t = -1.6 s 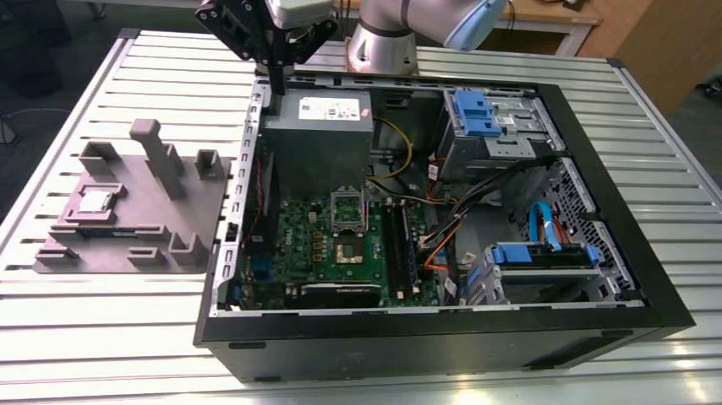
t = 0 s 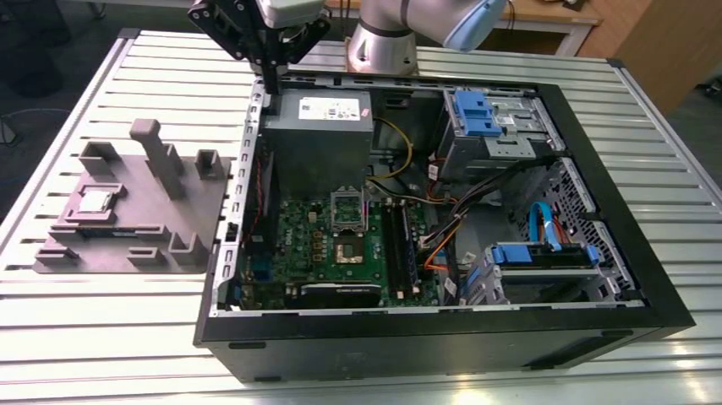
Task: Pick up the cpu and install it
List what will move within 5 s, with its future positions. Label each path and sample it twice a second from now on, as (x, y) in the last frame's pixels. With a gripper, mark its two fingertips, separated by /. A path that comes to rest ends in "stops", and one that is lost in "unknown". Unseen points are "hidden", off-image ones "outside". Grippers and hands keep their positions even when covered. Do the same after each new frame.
gripper: (277, 96)/(276, 96) (274, 96)/(274, 96) (272, 96)/(271, 96) (270, 96)/(270, 96) (268, 96)/(268, 96) (266, 96)/(266, 96) (264, 96)/(264, 96) (262, 96)/(262, 96) (260, 96)/(260, 96) stops

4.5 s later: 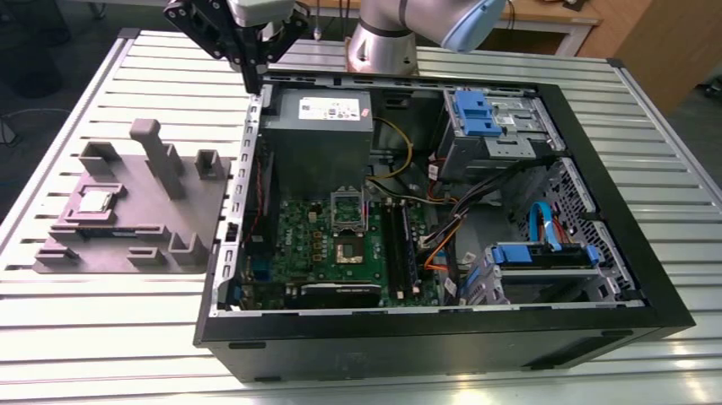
gripper: (258, 96)/(258, 96) (256, 96)/(256, 96) (254, 96)/(254, 96) (252, 96)/(252, 96) (251, 96)/(250, 96) (249, 96)/(249, 96) (247, 96)/(247, 96) stops

